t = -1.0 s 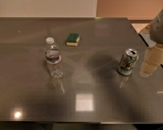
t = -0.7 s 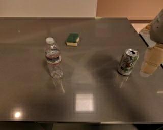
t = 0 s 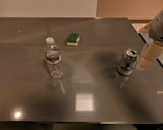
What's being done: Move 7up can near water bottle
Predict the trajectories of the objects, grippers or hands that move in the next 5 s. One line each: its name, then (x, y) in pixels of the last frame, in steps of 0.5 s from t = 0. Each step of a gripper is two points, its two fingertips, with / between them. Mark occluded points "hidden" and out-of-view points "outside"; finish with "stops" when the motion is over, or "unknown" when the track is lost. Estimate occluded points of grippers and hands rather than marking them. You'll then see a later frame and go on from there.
7up soda can: (128, 62) (128, 62) (128, 62) (128, 62) (128, 62) (125, 61) (118, 56) (108, 54) (93, 55) (85, 60) (79, 63)
robot gripper: (139, 69)/(139, 31) (136, 64)/(138, 32) (136, 65)/(137, 34) (135, 70)/(135, 39) (131, 67)/(131, 45) (125, 62)/(126, 48) (118, 58)/(119, 43) (108, 55)/(110, 41) (93, 57)/(94, 42) (84, 62)/(84, 47) (78, 64)/(78, 49)

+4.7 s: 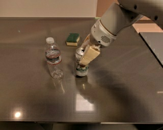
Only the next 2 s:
7up soda can: (82, 62) (78, 63) (74, 64) (73, 64) (72, 64)
robot gripper: (81, 64)/(81, 48) (77, 65)/(77, 50) (73, 66)/(73, 51) (72, 67)/(72, 49) (73, 71)/(72, 46)

